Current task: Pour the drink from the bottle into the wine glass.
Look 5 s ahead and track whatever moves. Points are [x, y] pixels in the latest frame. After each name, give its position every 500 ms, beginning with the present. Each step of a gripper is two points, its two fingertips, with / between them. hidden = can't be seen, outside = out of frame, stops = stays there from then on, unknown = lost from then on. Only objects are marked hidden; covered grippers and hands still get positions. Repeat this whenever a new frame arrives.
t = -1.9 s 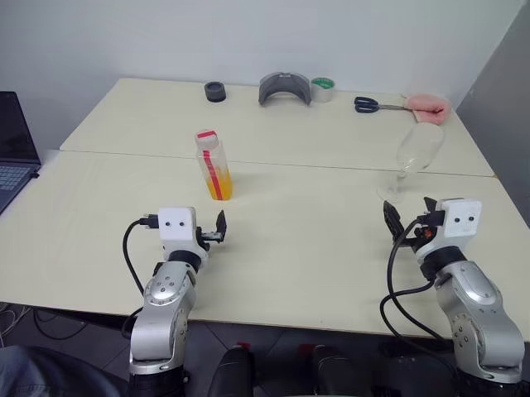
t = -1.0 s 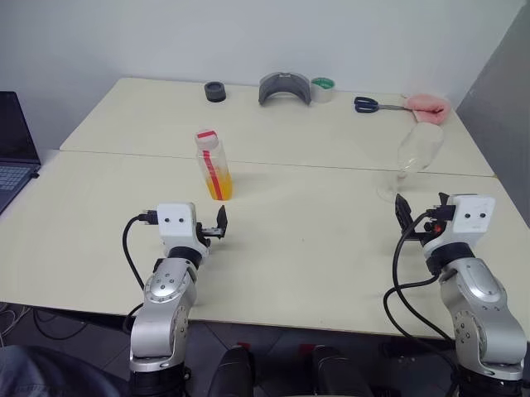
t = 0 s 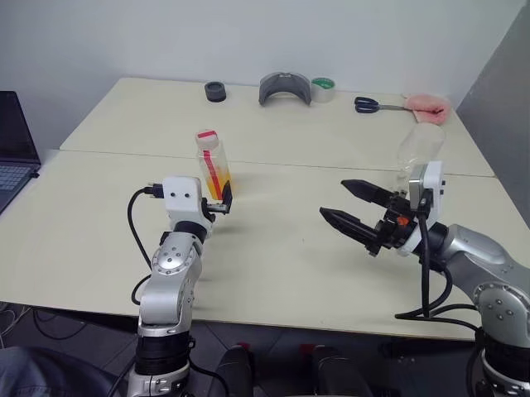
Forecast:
left gripper: [189, 179]/[229, 180] [187, 170]/[226, 170] [192, 159]/[230, 160] [195, 156]/[233, 158] [198, 154]/[236, 155] [200, 153]/[238, 156] [202, 151]/[241, 153] [202, 151]/[241, 153] [201, 147]/[240, 149] [201, 146]/[239, 148] [201, 142]/[239, 144]
right gripper: [320, 208]/[340, 182] [317, 204]/[337, 177] [319, 200]/[341, 174] [321, 197]/[344, 172] [323, 195]/[347, 170] stops

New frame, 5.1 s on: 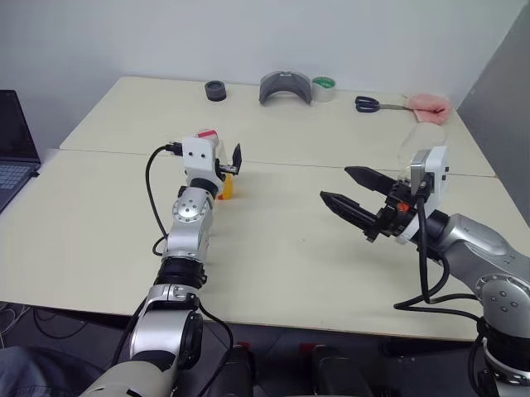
clear bottle with orange drink: [214, 169] [214, 169] [219, 169] [239, 170] [271, 171] [303, 182] [306, 184] [304, 189] [304, 186] stops
white bottle cap with red stripe: [206, 138] [206, 138] [211, 138] [236, 138] [273, 139] [308, 150] [312, 152] [308, 158] [309, 155] stops
left gripper: [200, 141]/[239, 143] [200, 142]/[238, 144] [205, 144]/[242, 146] [229, 145]/[258, 150] [267, 147]/[291, 155] [307, 165]/[324, 179] [311, 168]/[327, 181] stops
right gripper: [320, 193]/[344, 168] [320, 191]/[345, 167] [319, 187]/[344, 162] [314, 173]/[339, 146] [306, 160]/[333, 134] [293, 159]/[322, 135] [291, 155]/[320, 133] [306, 146]/[310, 141] [300, 151]/[312, 140] [295, 157]/[314, 139] [292, 155]/[312, 136]

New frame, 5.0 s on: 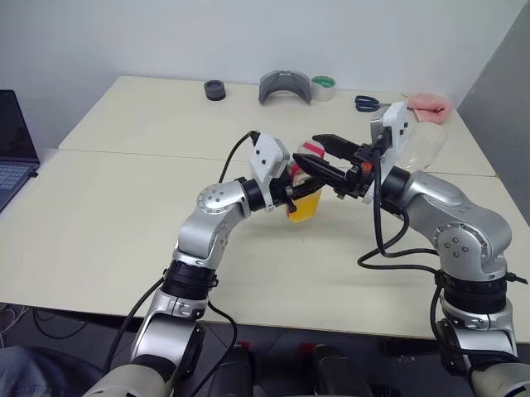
clear bottle with orange drink: [306, 184] [306, 186] [294, 219] [293, 210] [296, 200] [298, 194] [299, 193] [294, 226] [292, 203] [300, 190] [305, 187]
white bottle cap with red stripe: [311, 151] [311, 154] [298, 183] [296, 176] [299, 166] [302, 161] [302, 159] [298, 185] [295, 166] [302, 153] [308, 150]
left gripper: [312, 166]/[329, 179] [314, 166]/[330, 179] [317, 201]/[324, 219] [309, 190]/[320, 206] [305, 179]/[320, 193] [306, 173]/[322, 187] [306, 172]/[322, 185] [321, 209]/[326, 229] [306, 183]/[319, 199] [308, 169]/[325, 183] [311, 166]/[329, 179]
right gripper: [292, 155]/[312, 136] [296, 152]/[310, 139] [287, 189]/[286, 166] [303, 191]/[316, 161] [295, 175]/[317, 151] [292, 163]/[311, 146] [288, 157]/[306, 145] [289, 191]/[285, 162] [297, 182]/[315, 151] [293, 158]/[324, 132] [296, 153]/[329, 127]

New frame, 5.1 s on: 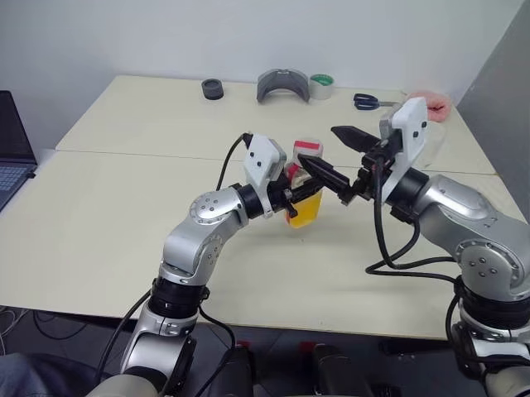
clear bottle with orange drink: [306, 187] [302, 183] [303, 182] [304, 182] [305, 183] [306, 183] [307, 184] [307, 184] [303, 181] [247, 157] [209, 151]
white bottle cap with red stripe: [308, 151] [303, 146] [304, 146] [306, 145] [326, 138] [361, 123] [390, 215] [382, 220] [376, 224] hidden hidden
left gripper: [311, 166]/[329, 179] [311, 158]/[328, 171] [311, 159]/[329, 172] [313, 160]/[330, 173] [314, 160]/[332, 173] [315, 160]/[333, 173] [318, 160]/[335, 174] [318, 160]/[335, 173] [313, 158]/[330, 171] [243, 135]/[265, 141] [197, 128]/[221, 130]
right gripper: [297, 155]/[330, 128] [311, 149]/[344, 123] [301, 152]/[332, 128] [288, 150]/[316, 128] [304, 137]/[329, 120] [340, 120]/[361, 109] [374, 207]/[394, 203] [368, 208]/[403, 202] [364, 206]/[400, 196] [331, 204]/[358, 178] [311, 201]/[335, 166]

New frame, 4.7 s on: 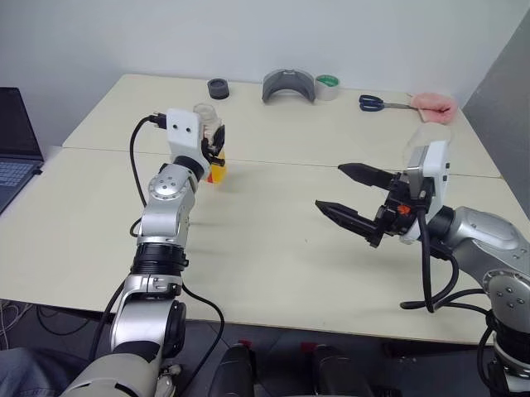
clear bottle with orange drink: [210, 145] [208, 156] [204, 161] [204, 163] [199, 163] stops
clear wine glass: [416, 163] [414, 162] [414, 162] [413, 161] [406, 159] [404, 158] [404, 158] [404, 158] [403, 157] [364, 152] [275, 152]
left gripper: [199, 122]/[224, 125] [195, 133]/[219, 135] [188, 136]/[225, 139] [177, 162]/[216, 163] [242, 189]/[271, 211] [269, 198]/[294, 226] [275, 197]/[300, 227] [278, 194]/[303, 223] [279, 193]/[304, 223] [252, 206]/[281, 232] [189, 236]/[228, 252]
right gripper: [315, 202]/[338, 166] [308, 200]/[332, 166] [305, 196]/[329, 165] [311, 210]/[335, 184] [364, 208]/[398, 198] [368, 191]/[405, 187] [368, 175]/[404, 172] [371, 169]/[405, 165] [380, 168]/[400, 165] [348, 167]/[356, 163] [261, 172]/[267, 169]

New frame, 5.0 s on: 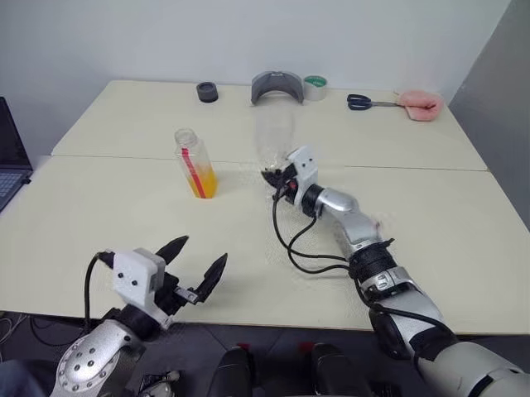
clear bottle with orange drink: [196, 163] [194, 164] [193, 164] [195, 164] [196, 163] [197, 163] [198, 163] [199, 163] [199, 162] [205, 144] [224, 114]
clear wine glass: [275, 152] [275, 160] [274, 167] [276, 169] [279, 169] stops
left gripper: [189, 236]/[228, 252] [180, 223]/[219, 237] [171, 210]/[210, 221] [159, 190]/[200, 196] [158, 178]/[200, 182] [164, 172]/[205, 175] [171, 165]/[211, 168] [178, 160]/[217, 163] [185, 155]/[215, 158] [196, 135]/[219, 141] [224, 101]/[242, 116]
right gripper: [261, 172]/[267, 169] [270, 185]/[284, 174] [280, 198]/[301, 179] [305, 225]/[320, 191] [312, 230]/[323, 189] [308, 224]/[322, 183] [308, 221]/[322, 180] [308, 217]/[324, 178] [309, 213]/[326, 176] [309, 200]/[329, 165] [323, 188]/[350, 156]

